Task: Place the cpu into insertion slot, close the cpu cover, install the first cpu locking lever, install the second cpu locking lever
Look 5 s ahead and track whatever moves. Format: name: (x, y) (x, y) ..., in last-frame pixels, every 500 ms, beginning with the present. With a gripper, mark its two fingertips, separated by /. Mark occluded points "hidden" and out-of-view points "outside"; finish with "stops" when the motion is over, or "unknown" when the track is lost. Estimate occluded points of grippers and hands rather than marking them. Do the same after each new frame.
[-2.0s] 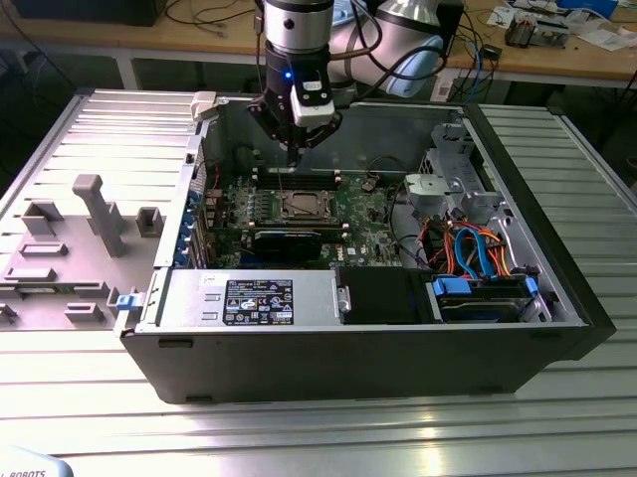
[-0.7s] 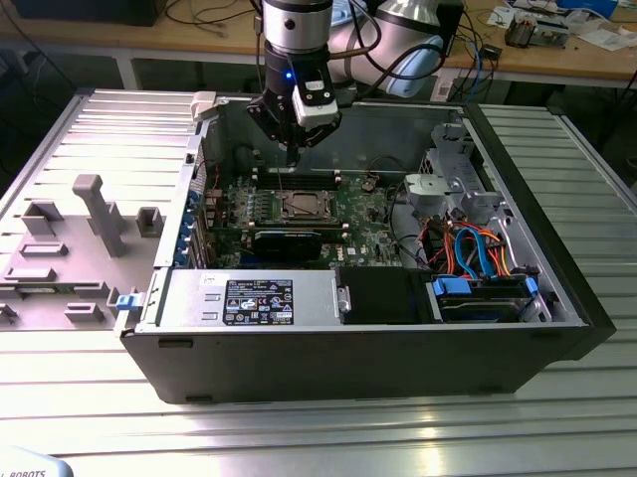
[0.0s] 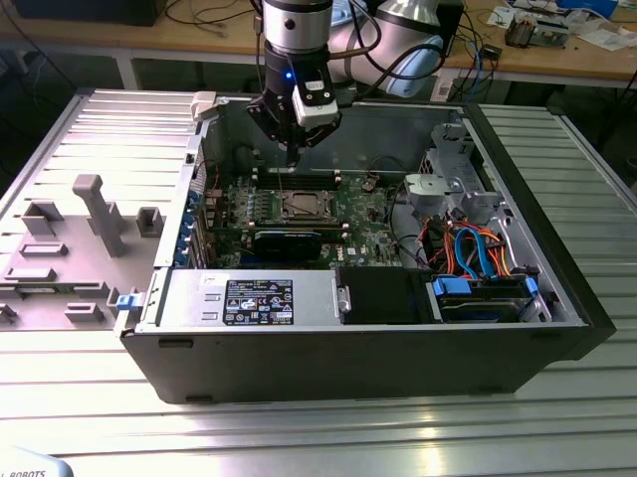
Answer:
gripper: (294, 164)/(293, 164) (294, 164)/(293, 164) (293, 164)/(293, 164) (293, 164)/(293, 164) (292, 164)/(292, 164) (292, 164)/(292, 164) (292, 164)/(292, 164) (292, 164)/(292, 164) (292, 165)/(291, 165) (283, 166)/(283, 166) (276, 170)/(276, 170)

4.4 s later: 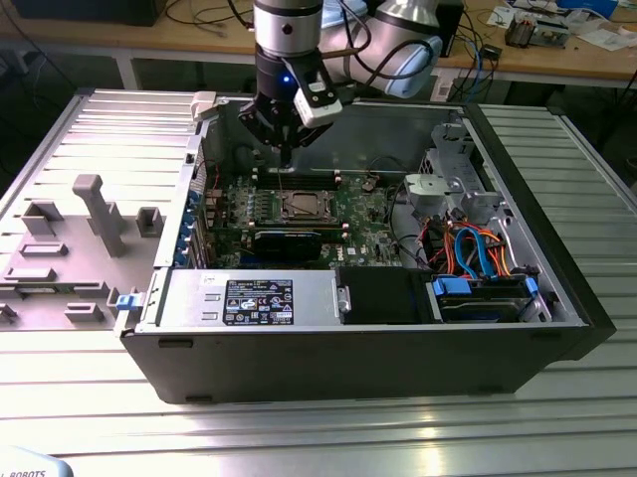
gripper: (286, 166)/(286, 166) (277, 170)/(277, 170) stops

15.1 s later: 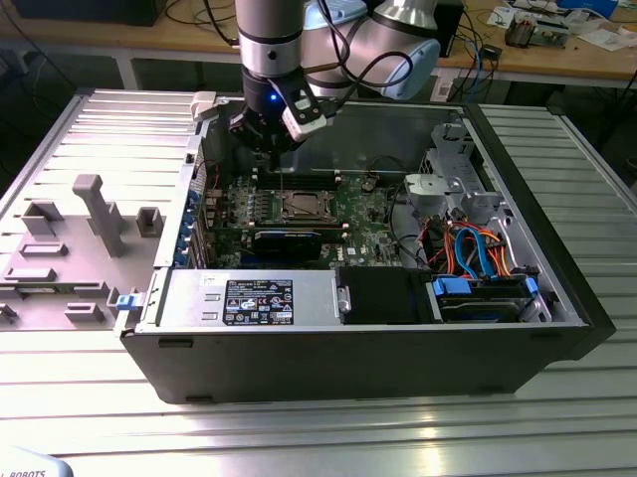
thin metal CPU locking lever: (282, 173) (282, 173) (283, 173) (284, 173) (290, 175) (300, 181) stops
gripper: (276, 168)/(276, 168) (277, 168)/(277, 168) (278, 168)/(278, 168) (279, 168)/(279, 168) (280, 169)/(280, 169) (280, 169)/(280, 169) (280, 169)/(280, 169) (281, 169)/(281, 169) (284, 170)/(283, 170) (289, 172)/(289, 172) (291, 176)/(291, 176)

